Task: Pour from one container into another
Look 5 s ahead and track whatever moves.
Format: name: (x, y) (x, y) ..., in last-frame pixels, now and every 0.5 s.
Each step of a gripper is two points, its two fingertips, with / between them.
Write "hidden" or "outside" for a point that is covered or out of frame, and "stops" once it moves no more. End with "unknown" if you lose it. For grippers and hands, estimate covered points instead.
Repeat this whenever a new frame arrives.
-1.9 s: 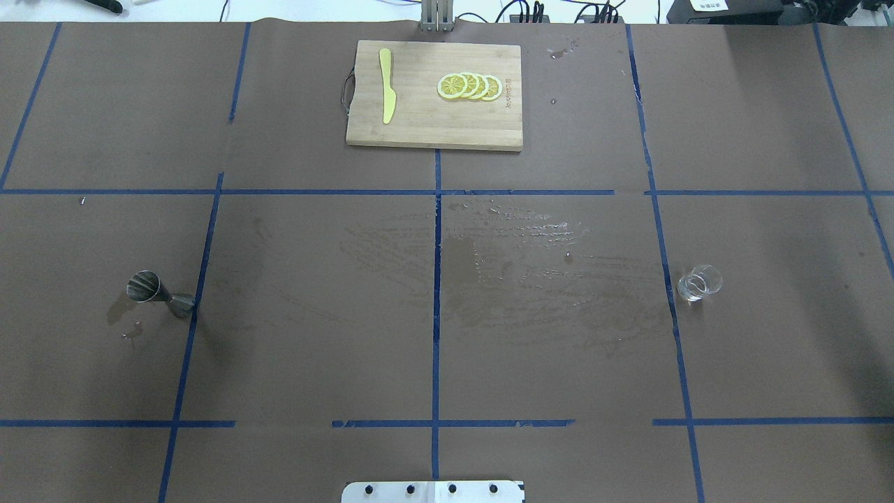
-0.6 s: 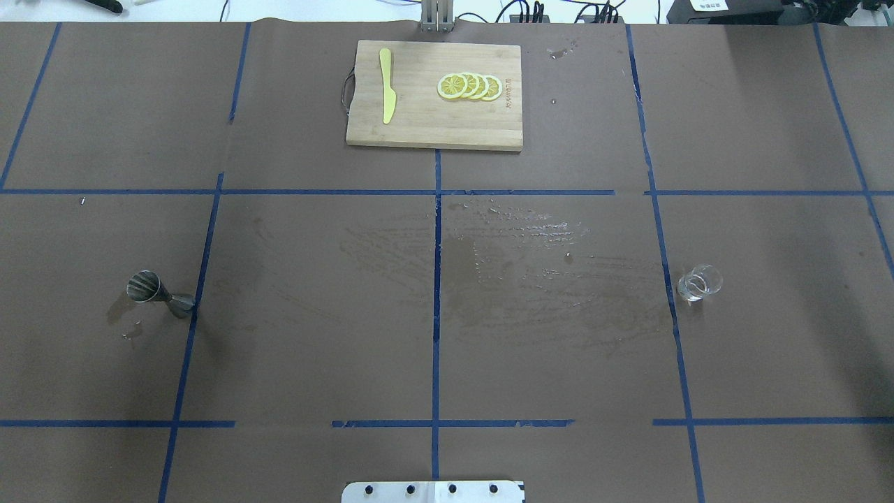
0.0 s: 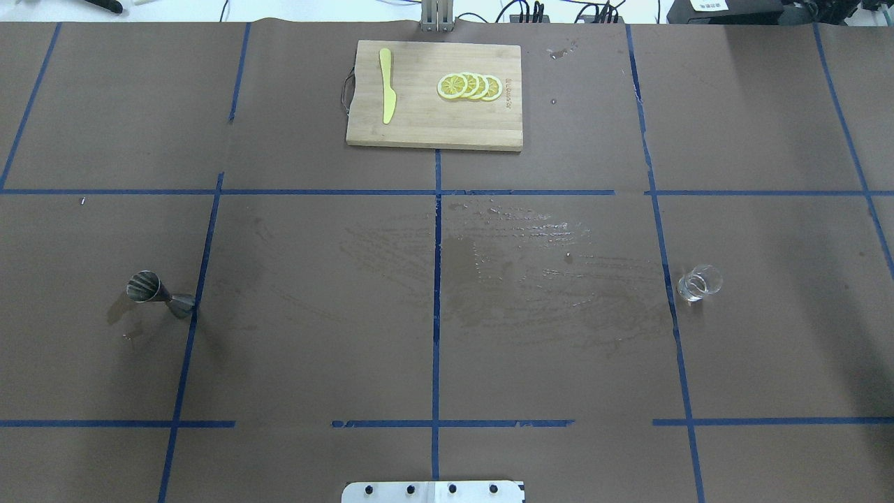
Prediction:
robot's left gripper: outside (49, 202)/(90, 214) (63, 200)/(112, 211) (71, 230)/(126, 240) (89, 269)/(146, 280) (115, 291)/(172, 302) (128, 299)/(182, 307) (141, 303)/(193, 310) (137, 300)/(189, 308) (140, 297)/(189, 304) (139, 290)/(186, 295)

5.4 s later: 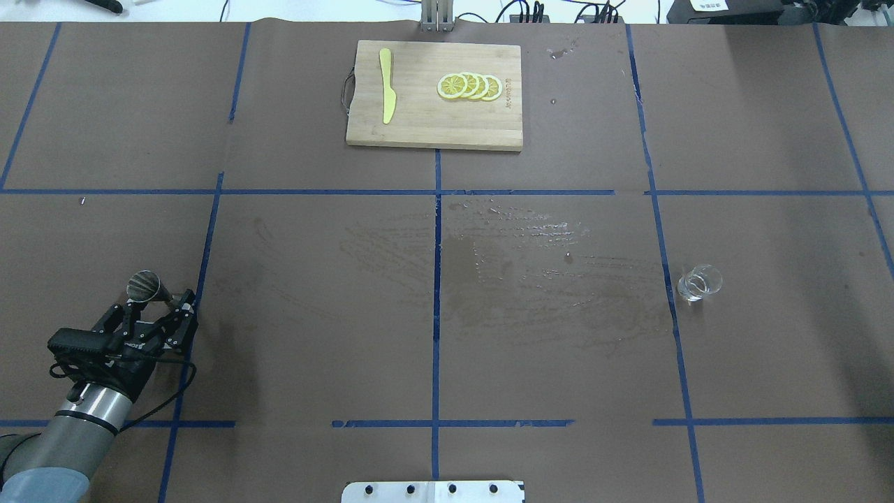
steel jigger: (159, 293) (159, 293) (160, 288) (159, 282) (158, 273) (158, 261) (154, 251) (149, 243) stops
robot's left gripper: (149, 288)/(191, 293) (162, 285)/(186, 288) (167, 280)/(179, 282) (165, 275)/(177, 276) (166, 268)/(178, 270) (167, 255)/(179, 258) (162, 244)/(174, 246) (155, 234)/(167, 237) stops
robot's right gripper: outside outside outside outside (783, 270)/(824, 253) (704, 297)/(750, 279) (689, 315)/(739, 302) (689, 314)/(740, 309) (672, 307)/(722, 303) (668, 302)/(719, 297) (659, 285)/(709, 282)

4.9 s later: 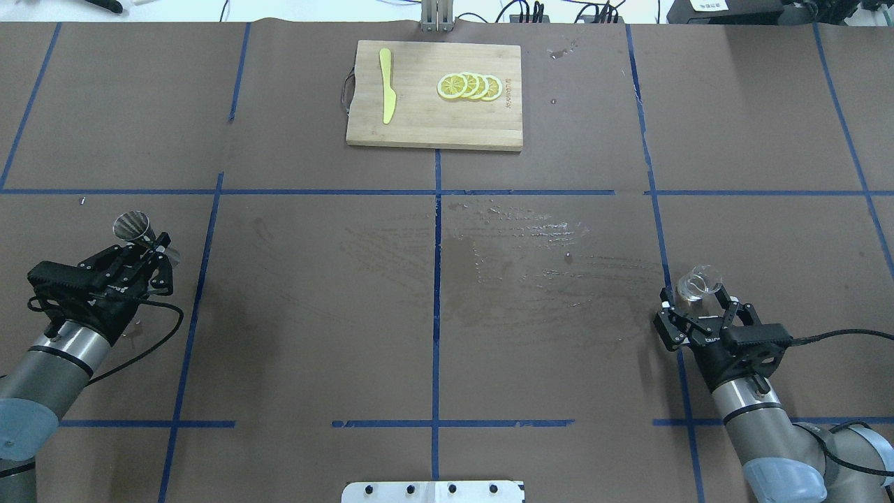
steel jigger: (147, 239) (147, 239) (147, 239) (147, 238) (161, 235) (229, 224) (308, 211) (373, 206) (412, 215) hidden hidden
small clear glass beaker: (700, 284) (695, 282) (690, 280) (685, 272) (654, 225) (598, 200) (539, 181) (494, 163) (480, 148) (473, 142) (470, 142)
robot's left gripper: (153, 233)/(165, 235) (153, 233)/(165, 235) (153, 232)/(166, 235) (154, 231)/(166, 234) (165, 229)/(177, 231) (243, 207)/(255, 211) (326, 192)/(338, 197) (382, 200)/(393, 205) (421, 210)/(432, 214) (433, 214)/(444, 219) (441, 216)/(452, 221)
robot's right gripper: (665, 289)/(715, 286) (656, 279)/(703, 277) (666, 275)/(698, 273) (667, 266)/(695, 263) (636, 221)/(666, 217) (541, 181)/(573, 174) (490, 170)/(523, 160) (477, 169)/(510, 156) (468, 150)/(500, 132) (460, 139)/(489, 117) (460, 142)/(486, 117)

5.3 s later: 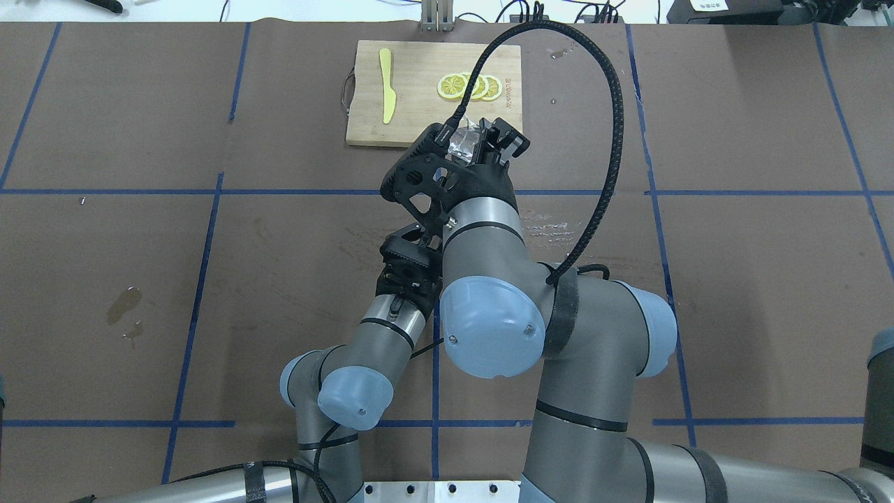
robot's left gripper: (443, 215)/(454, 219) (440, 205)/(451, 210) (441, 199)/(452, 204) (442, 199)/(454, 203) stops
robot's right gripper: (459, 147)/(484, 121) (461, 154)/(484, 128) (464, 156)/(487, 129) (466, 156)/(487, 128) (468, 155)/(486, 125) (471, 155)/(485, 124) (479, 153)/(490, 120) (482, 150)/(490, 116) stops

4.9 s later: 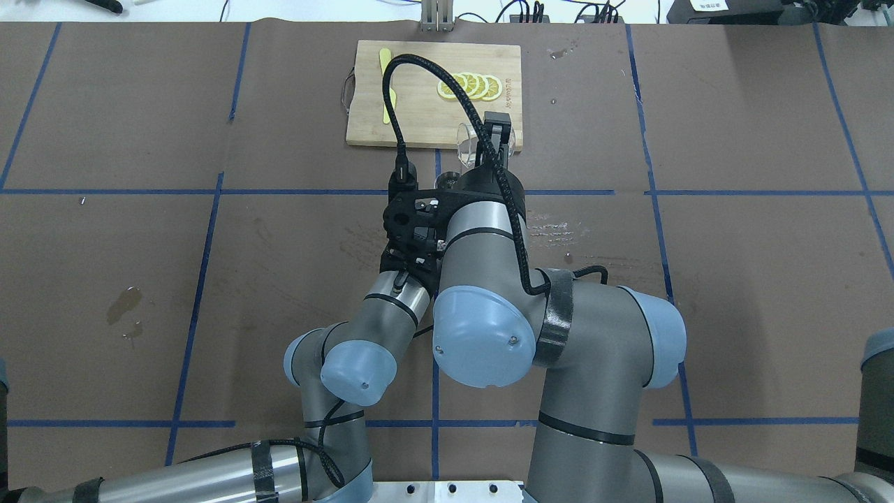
steel jigger: (437, 193) hidden hidden (380, 162) (307, 175) (197, 196) (88, 216) (81, 239) (87, 263) (97, 284) (99, 289)
small clear glass beaker: (483, 142) (484, 141) (488, 139) (526, 146) (561, 160) (593, 179) (625, 198) stops
robot's left gripper: (448, 195)/(460, 200) (448, 195)/(459, 199) (445, 187)/(457, 191) (406, 164)/(418, 168) (338, 165)/(350, 169) (225, 182)/(237, 186) (94, 210)/(106, 213) (79, 227)/(90, 229) (99, 262)/(110, 264) (108, 276)/(119, 278) (111, 281)/(121, 283)
robot's right gripper: (487, 149)/(492, 115) (482, 150)/(491, 117) (493, 145)/(511, 113) (517, 146)/(551, 125) (557, 173)/(594, 164) (606, 195)/(641, 188) (611, 202)/(645, 194) (603, 203)/(637, 196) stops

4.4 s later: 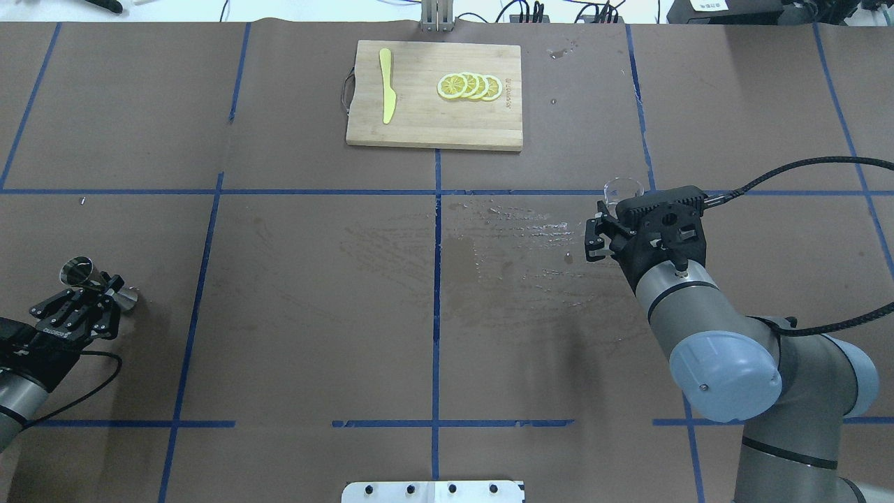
small clear glass beaker: (622, 200) (621, 199) (620, 199) (620, 197) (620, 197) (616, 199) (616, 202) (630, 208) (644, 224) (663, 248) (682, 253)
robot's left gripper: (107, 275)/(118, 277) (111, 281)/(121, 283) (110, 282)/(124, 285) (96, 283)/(133, 292) (82, 298)/(127, 313) (70, 330)/(110, 352) outside/(25, 378) outside outside outside outside
robot's right gripper: (602, 204)/(636, 196) (602, 203)/(635, 196) (601, 203)/(635, 195) (600, 200)/(634, 193) (599, 201)/(633, 194) (594, 202)/(628, 195) (597, 206)/(630, 200) (615, 209)/(647, 206) (628, 230)/(658, 228) (643, 244)/(671, 242) (661, 247)/(688, 246)

